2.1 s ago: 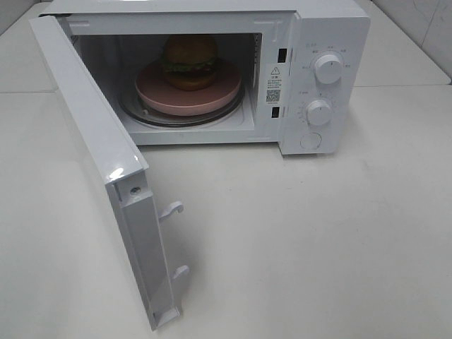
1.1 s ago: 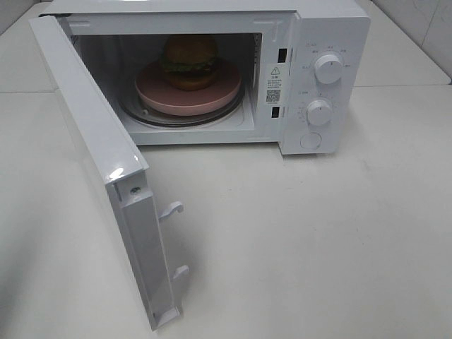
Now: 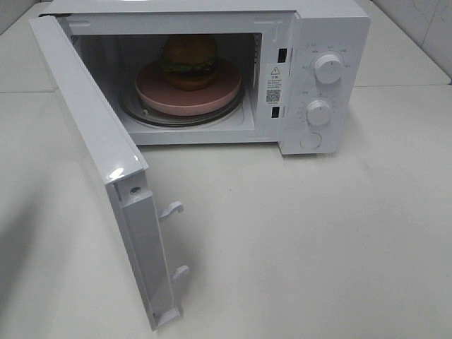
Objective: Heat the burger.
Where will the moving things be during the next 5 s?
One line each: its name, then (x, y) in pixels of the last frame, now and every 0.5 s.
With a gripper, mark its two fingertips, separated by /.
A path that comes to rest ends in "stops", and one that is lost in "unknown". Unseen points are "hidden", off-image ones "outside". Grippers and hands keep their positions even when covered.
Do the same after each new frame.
white microwave door: (107, 162) (107, 162) (107, 162) (121, 157) (160, 131) (174, 101) (175, 91) stops
left gripper: outside outside (52, 108)/(53, 143) (69, 117)/(71, 147) (99, 113)/(102, 144) (141, 95)/(148, 123) (193, 91)/(201, 118) (234, 87)/(247, 112) (261, 82)/(279, 106) (281, 77)/(303, 102) (278, 134)/(276, 169)

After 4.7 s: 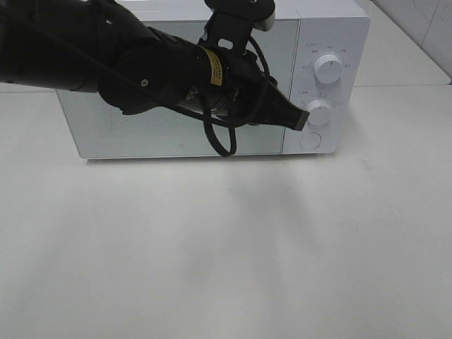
left gripper: (277, 86)/(305, 120) (278, 165)/(257, 202) (198, 174)/(174, 219) (68, 82)/(69, 144) outside outside outside outside outside outside outside

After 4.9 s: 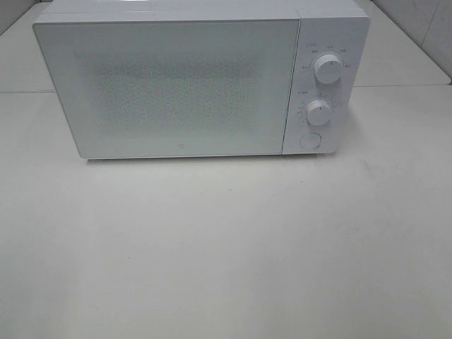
right gripper: outside outside outside outside outside outside (439, 98)/(429, 70) (403, 123)/(402, 92) (348, 140)/(360, 105) (308, 152)/(325, 119) (293, 147)/(312, 119)

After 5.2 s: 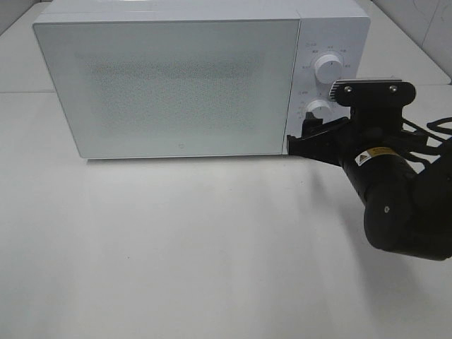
right gripper: (290, 144)/(309, 118) (282, 144)/(300, 118) (277, 141)/(295, 117) (279, 138)/(299, 115) (278, 138)/(299, 115) (278, 138)/(304, 114) (286, 133)/(308, 107) (300, 124)/(310, 97) (309, 122)/(315, 90) (312, 128)/(317, 96) (312, 131)/(314, 98)

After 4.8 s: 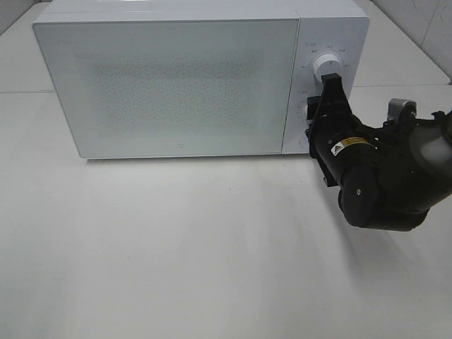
right gripper: (314, 131)/(318, 99) (308, 132)/(308, 96) (301, 133)/(297, 93) (306, 137)/(299, 101) (295, 157)/(285, 131) (313, 190)/(287, 165) (359, 211)/(323, 191) (424, 226)/(411, 209) outside outside outside

